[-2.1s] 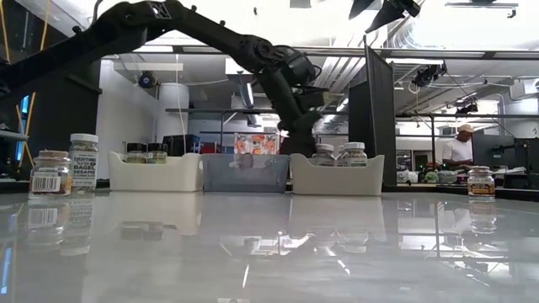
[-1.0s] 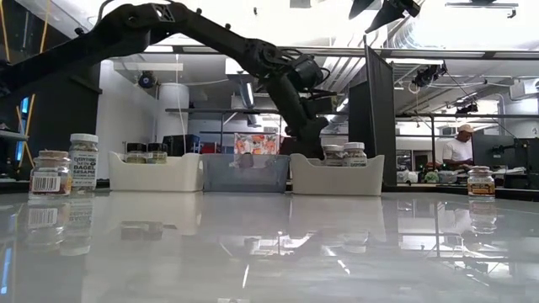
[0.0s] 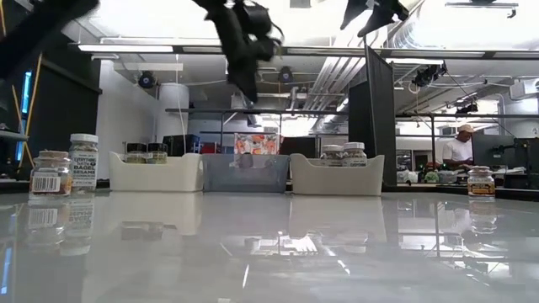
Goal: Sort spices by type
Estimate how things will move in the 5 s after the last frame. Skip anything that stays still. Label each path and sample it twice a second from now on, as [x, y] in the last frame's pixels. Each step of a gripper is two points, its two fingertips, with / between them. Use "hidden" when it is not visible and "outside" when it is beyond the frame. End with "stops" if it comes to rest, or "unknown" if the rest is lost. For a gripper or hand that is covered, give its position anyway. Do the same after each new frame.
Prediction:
robot's left gripper: [255, 102]/[255, 102] [142, 101]/[142, 101] [90, 115]/[101, 113] [77, 129]/[91, 133] [79, 138]/[96, 141] [78, 146]/[95, 147] [57, 158]/[67, 160] [83, 138]/[92, 139] [97, 142]/[104, 140] [96, 150]/[102, 150] [91, 150]/[98, 150]
robot's right gripper: [340, 30]/[357, 38] [335, 37]/[351, 44] [326, 38]/[341, 47] [320, 49]/[335, 56] stops

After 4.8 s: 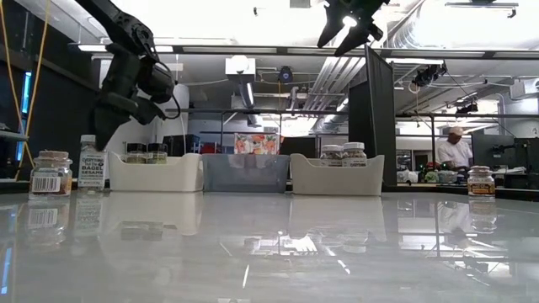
white-capped bagel sesame seasoning jar: [92, 164] [92, 164] [92, 164] [92, 164] [92, 164] [92, 164] [98, 141] [175, 104] [282, 103] [309, 142] [311, 151]
robot's left gripper: [92, 151]/[99, 150] [90, 150]/[97, 149] [92, 150]/[98, 150] [90, 150]/[97, 149] [72, 162]/[78, 162] [91, 159]/[96, 159] [89, 149]/[93, 148] [161, 96]/[164, 92] [282, 93]/[286, 90] [303, 141]/[308, 140] [303, 144]/[307, 144]
robot's right gripper: [319, 48]/[334, 57] [319, 48]/[334, 57] [319, 48]/[334, 57] [319, 48]/[334, 57] [319, 48]/[334, 56] [318, 48]/[334, 57] [319, 47]/[335, 56] [331, 20]/[346, 32] [330, 19]/[346, 31] [330, 19]/[347, 32] [375, 78]/[394, 81]

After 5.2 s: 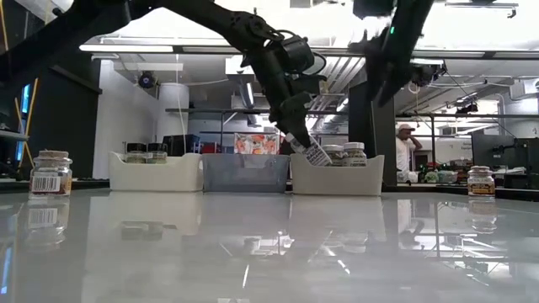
white-capped bagel sesame seasoning jar: [312, 151] [312, 151] [313, 154] [315, 156] [316, 162] [315, 165] [315, 165] [315, 165] [322, 165] [331, 166] [332, 166]
robot's left gripper: [303, 144]/[307, 144] [304, 144]/[308, 144] [307, 142]/[311, 142] [309, 142]/[314, 142] [314, 148]/[320, 147] [311, 145]/[319, 145] [276, 108]/[284, 103] [254, 95]/[264, 82] [249, 70]/[258, 54] [247, 73]/[255, 57] [244, 72]/[251, 57]
robot's right gripper: [369, 103]/[379, 107] [331, 134]/[331, 134] [324, 149]/[325, 149] [325, 151]/[325, 151] [329, 155]/[329, 155] [328, 155]/[328, 155] [321, 120]/[321, 120] [307, 134]/[307, 134] [317, 143]/[317, 143] [334, 141]/[334, 141] [319, 122]/[319, 122]

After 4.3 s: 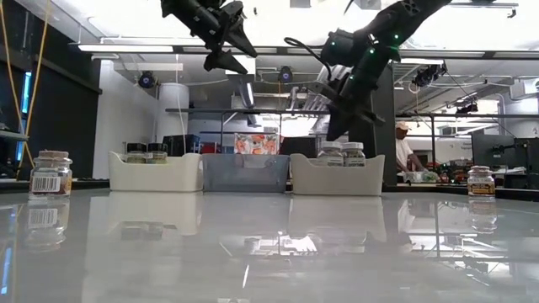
small spice jar with orange label: [481, 183] [481, 183] [481, 183] [481, 183] [481, 183] [481, 183] [481, 183] [481, 183] [481, 183] [451, 164] [342, 82]
robot's left gripper: [247, 72]/[256, 57] [246, 73]/[255, 58] [244, 66]/[250, 50] [235, 43]/[236, 18] [204, 54]/[211, 24] [216, 61]/[222, 35] [210, 65]/[214, 41] [211, 65]/[214, 41] [211, 64]/[215, 39] [225, 18]/outside outside
robot's right gripper: [330, 144]/[330, 144] [325, 131]/[325, 131] [313, 135]/[313, 135] [307, 119]/[307, 119] [344, 82]/[344, 82] [412, 107]/[423, 107] [445, 153]/[481, 149] [467, 175]/[507, 173] [466, 189]/[501, 190] [447, 174]/[468, 174] [329, 83]/[340, 90]

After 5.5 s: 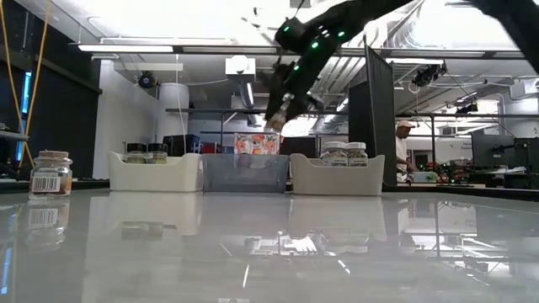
small spice jar with orange label: [278, 119] [273, 153] [272, 170] [275, 175] stops
robot's left gripper: outside outside outside outside outside [146, 68]/[151, 37] [62, 126]/[86, 114] [65, 145]/[72, 142] [71, 151]/[42, 149] [74, 166]/[46, 167] [64, 172]/[34, 172]
robot's right gripper: [267, 119]/[279, 123] [256, 161]/[269, 162] [266, 168]/[279, 169] [261, 168]/[282, 169] [251, 128]/[270, 131] [292, 104]/[307, 106] [320, 107]/[336, 110] [320, 115]/[337, 120] [319, 114]/[336, 120] [315, 112]/[332, 119] [315, 112]/[332, 119]

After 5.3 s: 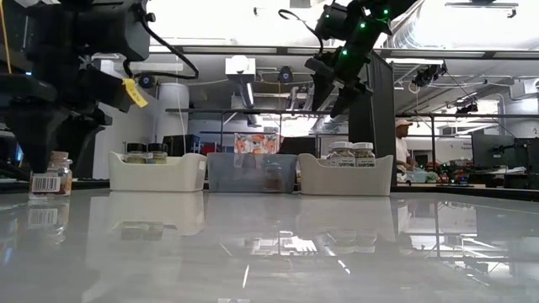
small spice jar with barcode label: [51, 176] [51, 176] [51, 176] [52, 176] [139, 125] [227, 102] [231, 148] [230, 172] [232, 175] [231, 176] [226, 176]
robot's left gripper: [71, 172]/[43, 172] [56, 194]/[25, 201] [71, 192]/[44, 198] [60, 188]/[36, 194] [130, 149]/[122, 149] [235, 103]/[240, 101] [226, 160]/[230, 160] [225, 167]/[229, 169] [227, 168]/[233, 169] [240, 147]/[249, 148] [241, 167]/[242, 167]
robot's right gripper: [313, 111]/[331, 118] [313, 111]/[330, 118] [313, 111]/[330, 118] [313, 111]/[330, 118] [312, 111]/[330, 118] [300, 82]/[318, 96] [301, 74]/[320, 88] stops

